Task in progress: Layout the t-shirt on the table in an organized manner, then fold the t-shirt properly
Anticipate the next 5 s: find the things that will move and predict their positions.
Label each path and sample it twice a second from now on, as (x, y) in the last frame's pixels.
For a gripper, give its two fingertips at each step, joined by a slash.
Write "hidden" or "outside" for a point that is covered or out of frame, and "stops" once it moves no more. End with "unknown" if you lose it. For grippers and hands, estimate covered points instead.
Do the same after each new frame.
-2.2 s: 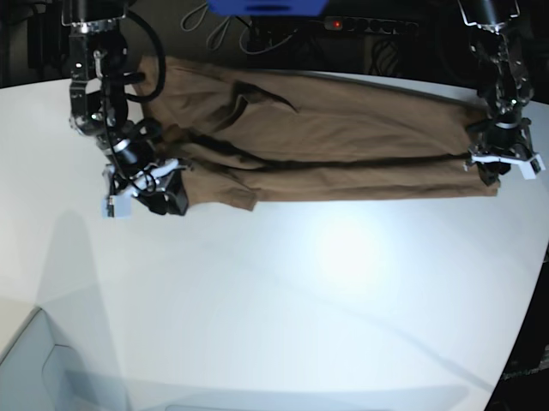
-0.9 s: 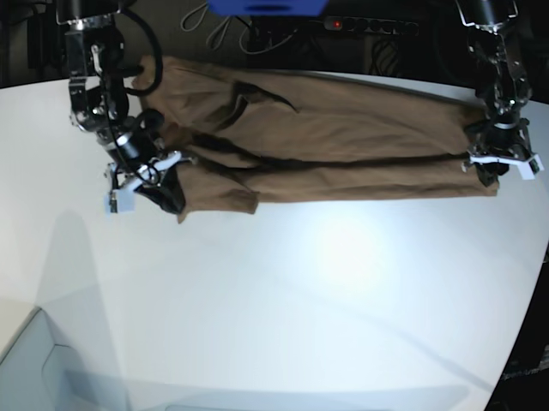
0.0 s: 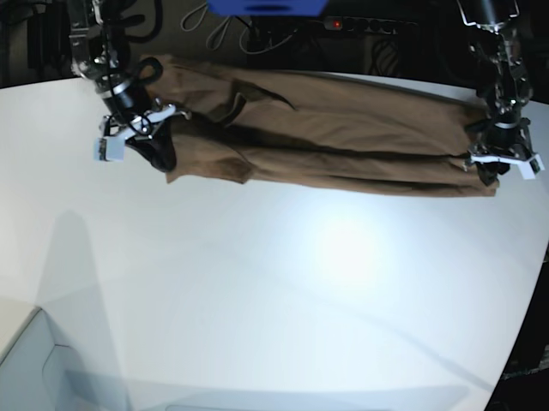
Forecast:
brown t-shirt: (312, 131) (311, 131) (310, 130) (309, 130) (309, 130) (307, 130) (305, 130) (312, 130) (313, 138) (290, 155) (269, 160)
robot's left gripper: (498, 179)/(486, 187) (498, 178)/(486, 187) (498, 178)/(486, 187) (498, 178)/(486, 187) (498, 178)/(485, 187) (498, 179)/(486, 188) (499, 179)/(486, 188) (507, 173)/(494, 182) (509, 177)/(497, 186) (510, 176)/(498, 185) (515, 197)/(499, 207)
robot's right gripper: (172, 173)/(170, 173) (175, 185)/(156, 185) (232, 173)/(211, 183) (254, 165)/(234, 178) (246, 170)/(240, 173) (269, 133)/(268, 134) (280, 104)/(278, 105) (248, 117)/(233, 125) (220, 168)/(205, 173) (156, 210)/(141, 210) (172, 199)/(156, 201)

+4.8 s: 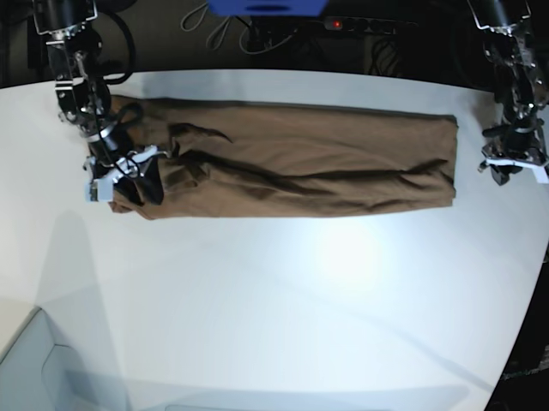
brown t-shirt: (274, 160) (264, 160) (264, 160) (265, 162) (267, 166) (251, 164) (234, 163) (225, 164) stops
robot's left gripper: (511, 178)/(498, 187) (490, 186)/(462, 204) (456, 182)/(428, 198) (434, 184)/(430, 185) (446, 200)/(443, 201) (419, 206)/(415, 207) (298, 191)/(293, 191) (247, 199)/(242, 199) (255, 203)/(224, 200) (314, 177)/(282, 173) (348, 150)/(319, 151)
robot's right gripper: (159, 204)/(144, 205) (176, 183)/(161, 184) (176, 183)/(161, 183) (176, 183)/(161, 184) (172, 185)/(157, 185) (182, 183)/(168, 183) (184, 184)/(170, 184) (185, 185)/(171, 185) (185, 185)/(171, 185) (188, 189)/(174, 189) (189, 190)/(174, 190)

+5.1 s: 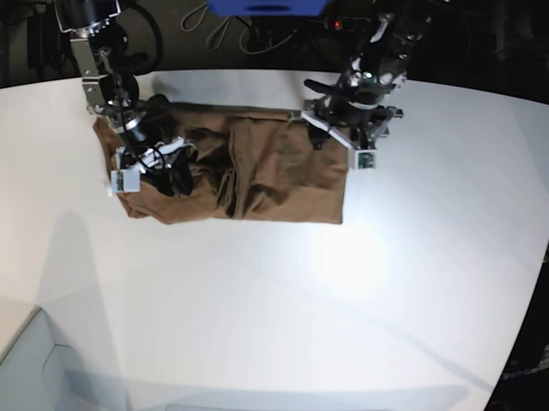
brown t-shirt: (226, 163) (228, 163) (228, 163) (230, 163) (235, 163) (244, 169) (260, 173) (277, 170) (279, 170) (285, 172) (292, 173)
robot's left gripper: (345, 149)/(316, 150) (347, 162)/(317, 161) (347, 189)/(317, 189) (341, 188)/(313, 189) (341, 187)/(313, 189) (339, 191)/(310, 193) (344, 183)/(316, 185) (350, 188)/(320, 190) (404, 155)/(378, 163) (382, 171)/(355, 177) (386, 170)/(359, 177)
robot's right gripper: (189, 190)/(175, 190) (191, 194)/(177, 194) (152, 214)/(136, 214) (122, 177)/(106, 173) (158, 168)/(141, 166) (159, 204)/(156, 205) (213, 188)/(209, 189) (262, 182)/(258, 184) (265, 182)/(261, 184) (293, 172)/(290, 174) (320, 178)/(317, 181)

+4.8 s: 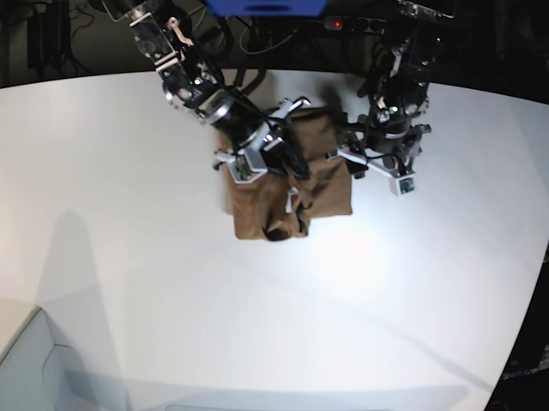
brown t-shirt: (288, 172) (297, 174) (298, 171) (299, 170) (300, 168) (301, 168) (300, 168) (317, 158) (333, 148) stops
robot's left gripper: (381, 170)/(355, 177) (386, 170)/(360, 177) (394, 186)/(367, 193) (431, 169)/(405, 178) (382, 173)/(352, 193) (361, 185)/(333, 200) (341, 202)/(333, 206) (359, 189)/(358, 190) (377, 154)/(376, 155) (382, 146)/(366, 157) (390, 141)/(357, 160)
robot's right gripper: (306, 175)/(302, 177) (323, 176)/(320, 178) (345, 149)/(328, 162) (318, 171)/(299, 186) (279, 180)/(259, 191) (274, 173)/(255, 185) (272, 172)/(253, 183) (272, 173)/(253, 185) (273, 174)/(254, 185) (272, 180)/(253, 191) (272, 179)/(253, 190)

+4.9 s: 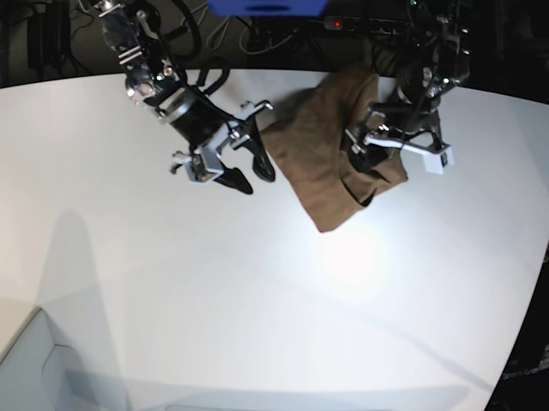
brown t-shirt: (337, 146) (334, 154) (325, 170) (293, 182) (256, 178) (241, 179) (232, 183) (244, 193) stops
robot's left gripper: (391, 151)/(358, 171) (390, 132)/(358, 153) (371, 170)/(363, 175) (329, 214)/(326, 212) (233, 204)/(233, 199) (211, 203)/(212, 198) (220, 208)/(220, 203) (226, 246)/(229, 219) (307, 309)/(292, 281) (438, 160)/(438, 160) (458, 26)/(458, 26)
robot's right gripper: (272, 179)/(253, 190) (272, 184)/(252, 196) (254, 190)/(234, 200) (168, 192)/(149, 196) (102, 161)/(85, 158) (84, 145)/(67, 139) (83, 151)/(65, 145) (84, 147)/(67, 142) (88, 136)/(71, 131) (60, 86)/(59, 86) (136, 36)/(135, 36)

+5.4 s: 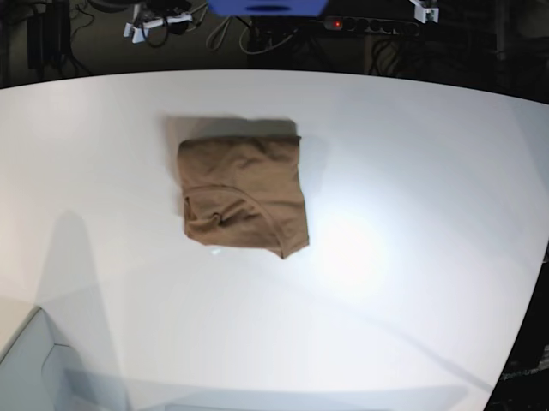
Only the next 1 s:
robot's left gripper: (390, 1)/(390, 1) (366, 11)/(366, 11) (349, 23)/(349, 23)
robot's right gripper: (181, 32)/(180, 31) outside (140, 8)/(139, 8)

